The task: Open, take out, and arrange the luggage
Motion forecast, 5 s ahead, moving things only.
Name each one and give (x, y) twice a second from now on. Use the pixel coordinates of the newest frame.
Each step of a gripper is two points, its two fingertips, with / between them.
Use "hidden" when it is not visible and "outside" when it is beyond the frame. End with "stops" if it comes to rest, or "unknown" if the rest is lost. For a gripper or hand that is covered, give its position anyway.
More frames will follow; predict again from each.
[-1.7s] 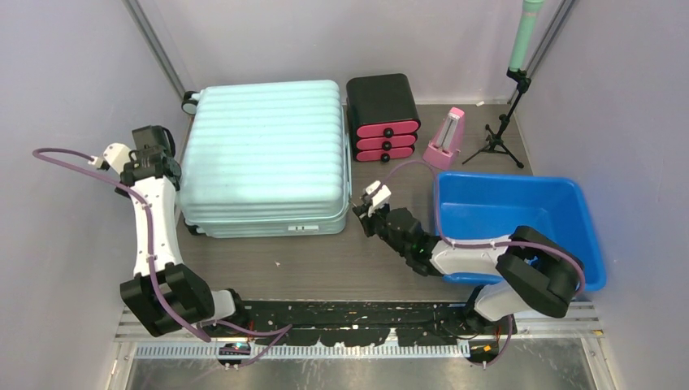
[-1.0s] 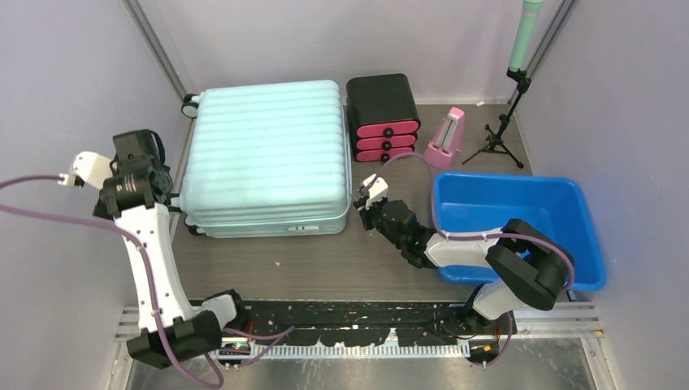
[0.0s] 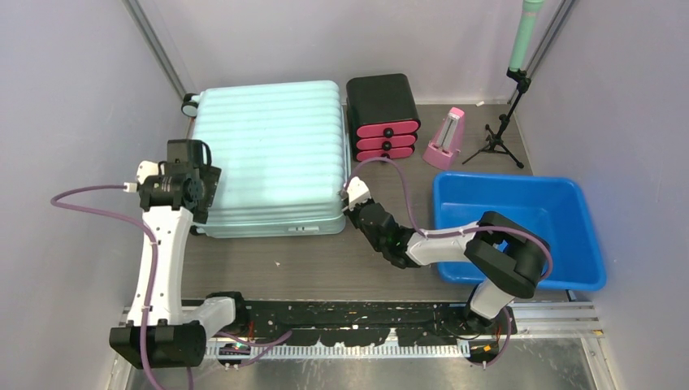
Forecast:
mint green hard-shell suitcase: (266, 158) (266, 158) (266, 158) (264, 157) (259, 152) (251, 148) (248, 145) (248, 145) (248, 145) (252, 150) (252, 150)
robot's left gripper: (205, 210)/(213, 181) (207, 214)/(210, 190) (208, 232)/(209, 225) (197, 223)/(198, 217) (180, 201)/(181, 194) (184, 205)/(186, 192) (208, 229)/(211, 215) (200, 221)/(206, 207) (205, 213)/(216, 201) (214, 228)/(222, 213) (212, 229)/(219, 212)
robot's right gripper: (351, 199)/(351, 199) (350, 199)/(350, 199) (351, 199)/(351, 199) (349, 200)/(349, 200) (320, 204)/(320, 204) (308, 205)/(308, 205) (315, 198)/(315, 198) (320, 188)/(320, 188) (322, 188)/(322, 188) (324, 197)/(324, 197) (329, 183)/(329, 183)

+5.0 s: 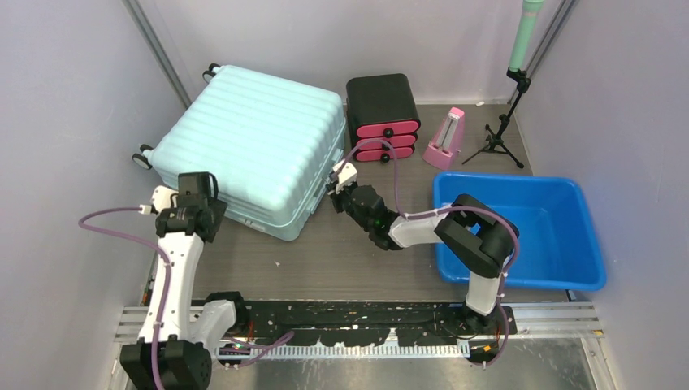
robot's left gripper: (212, 229)/(219, 211) (213, 202)/(229, 193) (297, 182)/(315, 190) (318, 198)/(331, 214) (328, 192)/(338, 208) (321, 191)/(331, 203) (317, 194)/(327, 206) (317, 194)/(327, 205) (321, 195)/(322, 196) (312, 213)/(312, 214) (307, 223)/(307, 224)
robot's right gripper: (330, 183)/(330, 183) (332, 175)/(332, 175) (333, 173)/(333, 173) (336, 166)/(336, 166) (339, 161)/(339, 161) (340, 160)/(340, 160) (342, 154)/(342, 154) (342, 153)/(342, 153) (344, 153)/(344, 153) (350, 155)/(350, 155) (354, 160)/(354, 160)

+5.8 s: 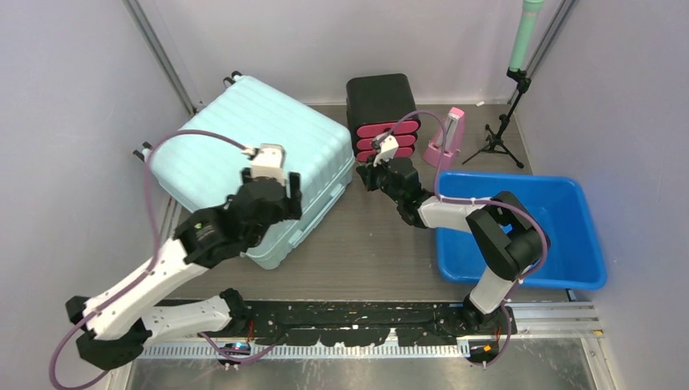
mint green hard-shell suitcase: (254, 169) (259, 173) (262, 176) (265, 171) (276, 164) (281, 162) (281, 162) (280, 161) (279, 159) (275, 152) (273, 148)
robot's left gripper: (273, 190)/(300, 193) (174, 179)/(199, 163) (152, 228)/(165, 202) (166, 225)/(174, 202) (169, 185)/(181, 165) (195, 198)/(207, 178) (214, 241)/(224, 223) (252, 257)/(258, 243) (259, 239)/(264, 224) (220, 239)/(222, 222) (212, 230)/(212, 212)
robot's right gripper: (361, 167)/(361, 167) (362, 178)/(362, 178) (361, 183)/(361, 183) (364, 191)/(364, 191) (369, 200)/(369, 200) (355, 210)/(355, 210) (354, 209)/(354, 209) (354, 209)/(354, 209) (354, 207)/(354, 207) (350, 206)/(350, 206) (347, 201)/(347, 201)

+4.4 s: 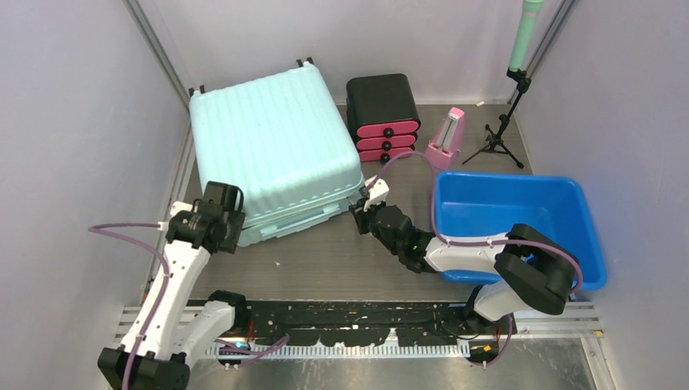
mint green hard-shell suitcase: (276, 154) (273, 148) (273, 148) (273, 148) (273, 148) (268, 150) (259, 154) (253, 159) (249, 164) (250, 162) (256, 157)
robot's left gripper: (234, 240)/(238, 222) (209, 235)/(211, 218) (249, 243)/(250, 224) (274, 232)/(275, 214) (280, 236)/(279, 218) (275, 223)/(275, 222) (254, 234)/(253, 232) (245, 236)/(245, 235) (241, 244)/(241, 243) (237, 242)/(237, 239) (198, 241)/(208, 220)
robot's right gripper: (353, 205)/(353, 205) (348, 201)/(348, 201) (346, 201)/(346, 201) (346, 201)/(346, 201) (346, 201)/(346, 201) (344, 202)/(344, 202) (332, 213)/(332, 213) (335, 213)/(335, 213) (344, 208)/(344, 208) (336, 188)/(336, 188) (354, 175)/(366, 170)

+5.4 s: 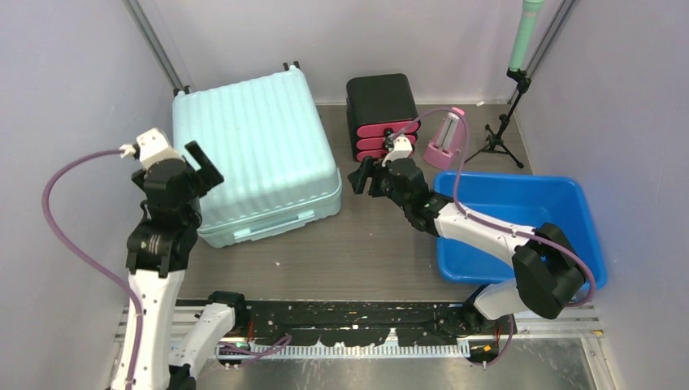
robot's left gripper: (176, 180)/(208, 162) (191, 110)/(230, 109) (184, 132)/(220, 128) (191, 143)/(226, 137) (201, 128)/(235, 124) (211, 133)/(243, 128) (202, 129)/(236, 125) (198, 128)/(232, 124) (200, 136)/(235, 133) stops
robot's right gripper: (350, 177)/(371, 175) (330, 202)/(345, 211) (325, 193)/(335, 200) (330, 185)/(338, 192) (296, 199)/(305, 208) (272, 210)/(285, 219) (281, 215)/(281, 215) (315, 228)/(320, 229) (294, 210)/(306, 218) (293, 207)/(303, 218) (288, 206)/(297, 216)

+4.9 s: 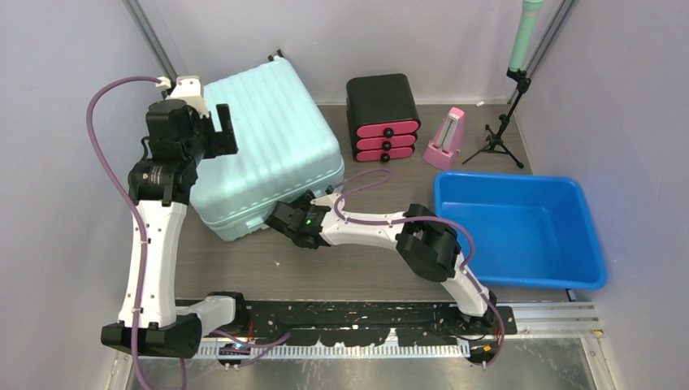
mint green hard-shell suitcase: (259, 150) (259, 150) (266, 152) (271, 153) (272, 153) (272, 153) (272, 153) (272, 153) (271, 159) (264, 163) (256, 164)
robot's left gripper: (196, 137)/(232, 133) (192, 137)/(229, 134) (191, 137)/(227, 134) (196, 138)/(231, 134) (194, 117)/(230, 116) (201, 96)/(233, 99) (199, 83)/(230, 86) (198, 101)/(220, 94) (187, 117)/(212, 109) (172, 146)/(200, 132) (175, 163)/(202, 140)
robot's right gripper: (290, 205)/(299, 216) (292, 214)/(292, 214) (310, 214)/(312, 216) (327, 206)/(330, 208) (346, 216)/(354, 221) (348, 215)/(359, 221) (345, 218)/(359, 223) (360, 212)/(374, 217) (362, 190)/(372, 197) (353, 179)/(362, 185) (346, 171)/(354, 177)

